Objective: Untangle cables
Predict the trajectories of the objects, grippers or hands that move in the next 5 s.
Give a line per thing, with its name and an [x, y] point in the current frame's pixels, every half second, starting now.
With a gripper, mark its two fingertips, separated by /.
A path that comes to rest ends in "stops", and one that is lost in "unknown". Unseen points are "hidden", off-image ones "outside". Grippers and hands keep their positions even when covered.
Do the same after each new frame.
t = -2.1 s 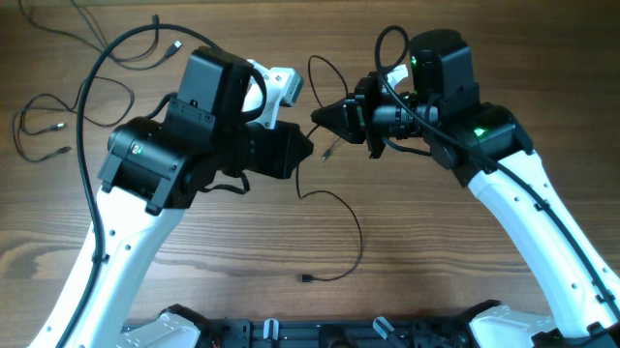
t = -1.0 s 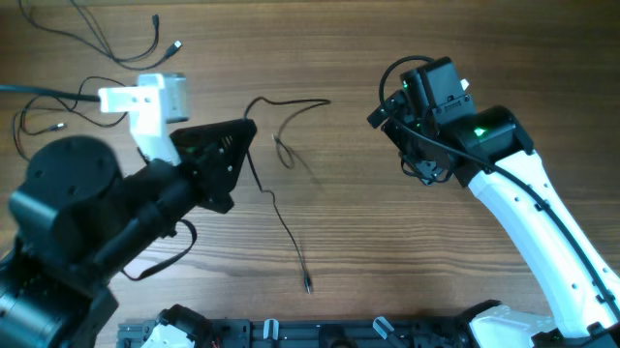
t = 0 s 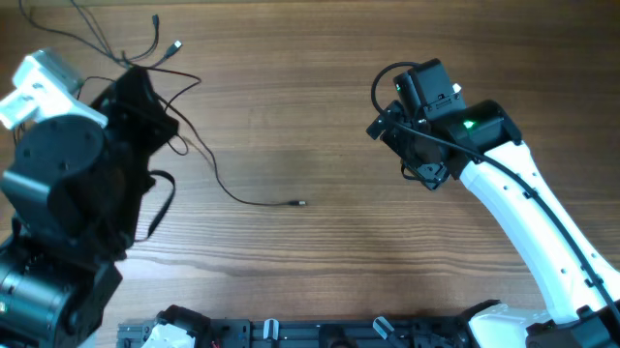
thin black USB cable: [198, 143] [161, 155] [124, 166] [87, 178] [85, 179] [85, 179] [82, 180] [68, 183] stops
robot's left gripper: [137, 69]/[137, 69] [81, 76]/[81, 76] [3, 137]/[3, 136] outside outside/[14, 163] outside/[22, 207] [15, 234]/[15, 234] outside outside [57, 143]/[85, 105] [100, 180]/[108, 137]
robot's right gripper: [379, 131]/[418, 166] [378, 133]/[419, 166] [378, 133]/[419, 166] [377, 130]/[417, 163] [364, 138]/[404, 168] [361, 136]/[402, 166] [361, 136]/[402, 165] [361, 136]/[401, 165] [361, 136]/[401, 165] [361, 136]/[401, 165] [363, 141]/[403, 170]

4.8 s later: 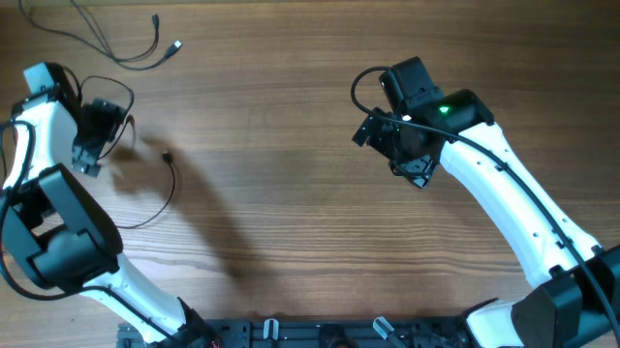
thin black USB cable: [64, 181] [64, 181] [69, 186] [74, 191] [80, 198] [85, 204] stops
robot's left gripper: [100, 166]/[119, 126] [99, 173]/[103, 131] [109, 164]/[109, 164] [104, 182]/[104, 182] [120, 221]/[120, 218] [114, 222]/[111, 201] [122, 194]/[126, 164] [194, 174]/[232, 139] [241, 193]/[292, 177] [239, 208]/[296, 208] [223, 209]/[282, 207]
robot's right gripper: [363, 142]/[403, 171] [361, 138]/[402, 167] [360, 137]/[400, 166] [359, 138]/[399, 168] [360, 142]/[401, 171] [360, 142]/[401, 172] [354, 146]/[397, 172] [354, 165]/[401, 183] [440, 212]/[493, 230] [460, 214]/[514, 235] [460, 214]/[514, 235]

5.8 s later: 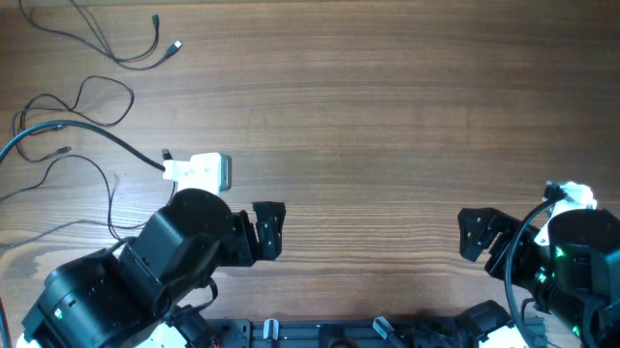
robot's right gripper: [462, 213]/[515, 235] [512, 211]/[568, 242] [520, 225]/[582, 248] [438, 195]/[489, 184] [428, 189]/[477, 172] [424, 189]/[472, 174] [434, 184]/[486, 173] [448, 179]/[502, 175] stops

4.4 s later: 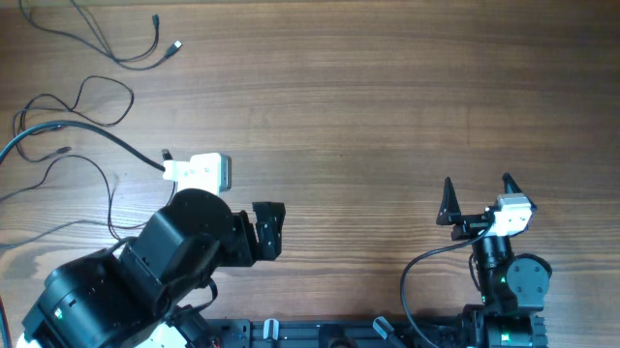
robot's left gripper: [223, 209]/[281, 208] [223, 209]/[282, 208] [223, 209]/[281, 208] [183, 219]/[238, 202] [169, 206]/[219, 201] [170, 196]/[223, 202] [187, 184]/[237, 199] [172, 180]/[225, 190] [173, 177]/[223, 182] [153, 176]/[205, 174] [156, 183]/[207, 178]

